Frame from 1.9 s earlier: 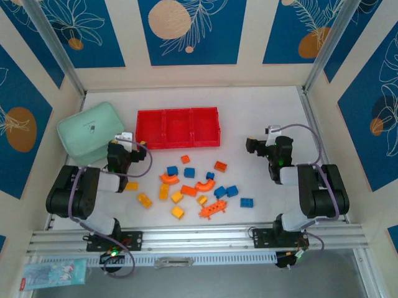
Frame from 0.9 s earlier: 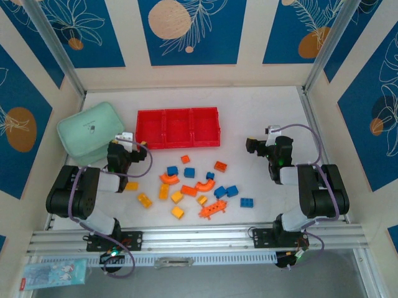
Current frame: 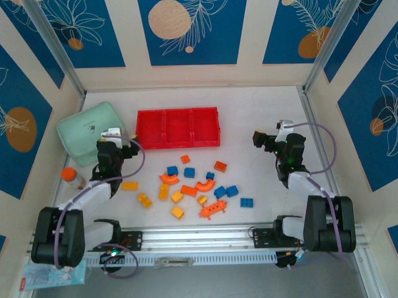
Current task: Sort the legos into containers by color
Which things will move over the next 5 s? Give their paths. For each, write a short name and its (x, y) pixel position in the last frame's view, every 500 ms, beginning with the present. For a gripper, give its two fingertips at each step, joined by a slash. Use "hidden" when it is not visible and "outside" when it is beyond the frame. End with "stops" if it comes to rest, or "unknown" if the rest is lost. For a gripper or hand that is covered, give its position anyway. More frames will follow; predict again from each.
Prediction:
blue square brick: (172, 171) (172, 171) (172, 171) (172, 171) (172, 171) (172, 171) (172, 172) hidden hidden (154, 135) hidden
robot's left gripper: (108, 139)/(131, 137) (107, 147)/(128, 139) (124, 157)/(142, 149) (145, 169)/(164, 165) (158, 167)/(174, 166) (167, 167)/(180, 168) (170, 168)/(178, 169) (158, 149)/(166, 149) (147, 129)/(155, 128) (146, 128)/(160, 127) (164, 149)/(179, 148)
robot's right gripper: (259, 131)/(279, 132) (260, 129)/(277, 138) (228, 138)/(246, 142) (206, 159)/(224, 157) (195, 171)/(213, 165) (195, 168)/(213, 162) (196, 168)/(215, 161) (193, 160)/(212, 153) (191, 151)/(210, 145) (197, 148)/(216, 144) (206, 156)/(225, 153)

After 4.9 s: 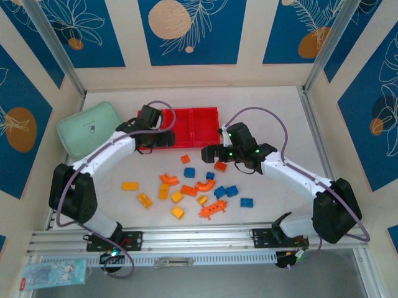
blue square brick: (189, 173) (189, 173) hidden hidden hidden hidden hidden hidden hidden (149, 123) (149, 123)
robot's left gripper: (156, 142)/(172, 140) (177, 167)/(193, 168) (183, 170)/(197, 172) (185, 172)/(193, 173) (172, 152)/(182, 154) (144, 127)/(153, 126) (143, 124)/(156, 123) (152, 134)/(166, 132) (183, 161)/(197, 163) (200, 172)/(213, 175) (206, 175)/(215, 177)
robot's right gripper: (205, 154)/(224, 151) (211, 166)/(230, 164) (212, 166)/(231, 166) (212, 166)/(231, 165) (202, 159)/(221, 156) (190, 152)/(209, 149) (191, 148)/(210, 146) (201, 148)/(220, 147) (217, 162)/(237, 163) (226, 166)/(245, 169) (228, 166)/(247, 170)

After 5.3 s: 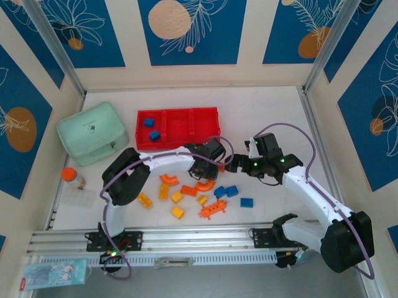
robot's left gripper: (207, 174)/(213, 176) (196, 159)/(203, 161) (159, 133)/(165, 132) (151, 122)/(158, 120) (148, 125)/(158, 123) (178, 156)/(189, 157) (208, 180)/(218, 185) (216, 188)/(226, 193) (217, 188)/(225, 193) (219, 187)/(226, 191) (216, 186)/(222, 190)
robot's right gripper: (227, 166)/(246, 169) (218, 165)/(237, 167) (200, 157)/(218, 156) (200, 157)/(218, 156) (206, 152)/(225, 151) (218, 162)/(238, 162) (229, 177)/(249, 180) (234, 183)/(255, 189) (235, 183)/(256, 190) stops

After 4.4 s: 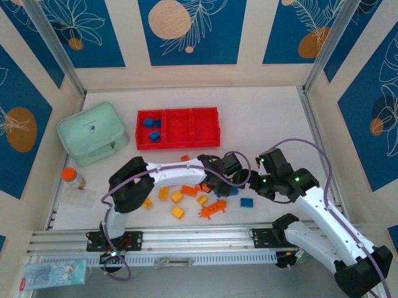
blue square brick: (220, 192) hidden hidden hidden (179, 165) (179, 164) hidden hidden hidden hidden (154, 129)
robot's left gripper: (218, 187)/(226, 192) (216, 186)/(223, 190) (207, 176)/(215, 180) (175, 143)/(184, 144) (175, 159)/(189, 160) (175, 163)/(188, 164) (175, 162)/(185, 163) (171, 158)/(177, 158) (154, 137)/(160, 137) (149, 126)/(157, 125) (151, 128)/(163, 127)
robot's right gripper: (236, 183)/(256, 189) (237, 181)/(257, 188) (235, 177)/(254, 183) (216, 163)/(235, 167) (215, 160)/(234, 163) (217, 159)/(236, 163) (216, 158)/(235, 162) (213, 161)/(232, 163) (202, 156)/(220, 156) (200, 153)/(218, 154) (210, 146)/(228, 149)

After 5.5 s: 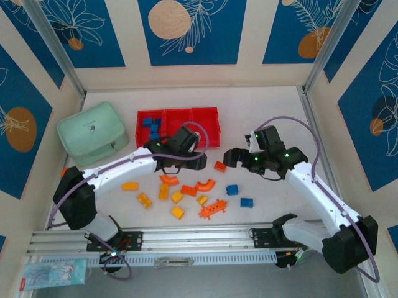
blue square brick: (232, 190) (232, 190) (232, 190) (232, 190) (232, 190) hidden hidden (146, 136) stops
robot's left gripper: (189, 159)/(202, 161) (207, 177)/(220, 180) (222, 186)/(236, 189) (227, 187)/(242, 189) (228, 187)/(238, 189) (216, 158)/(226, 160) (157, 122)/(167, 121) (144, 123)/(156, 122) (159, 127)/(175, 125) (205, 163)/(221, 168) (234, 189)/(250, 196)
robot's right gripper: (226, 161)/(246, 165) (238, 173)/(258, 181) (244, 176)/(263, 187) (251, 175)/(269, 189) (250, 176)/(268, 190) (243, 166)/(260, 177) (214, 149)/(231, 154) (213, 143)/(231, 148) (226, 138)/(244, 146) (248, 144)/(265, 156) (268, 149)/(283, 165)

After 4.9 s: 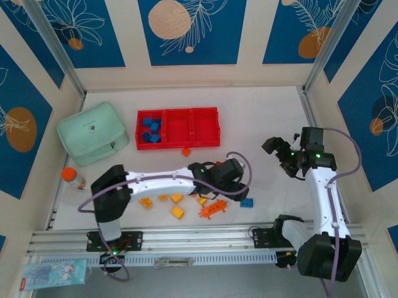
blue rectangular brick: (247, 202) hidden hidden hidden hidden hidden hidden (146, 130) hidden (146, 130) (146, 130)
robot's left gripper: (228, 185)/(243, 192) (241, 193)/(258, 201) (238, 198)/(255, 205) (240, 201)/(252, 206) (233, 189)/(245, 193) (182, 149)/(193, 149) (145, 128)/(155, 126) (142, 126)/(157, 123) (165, 140)/(179, 140) (179, 153)/(194, 156) (181, 152)/(194, 155)
robot's right gripper: (266, 149)/(281, 164) (270, 147)/(284, 163) (271, 145)/(284, 162) (270, 146)/(283, 163) (262, 145)/(276, 160) (224, 153)/(243, 158) (193, 158)/(213, 156) (195, 156)/(215, 155) (208, 160)/(228, 161) (217, 162)/(236, 165) (219, 160)/(237, 164)

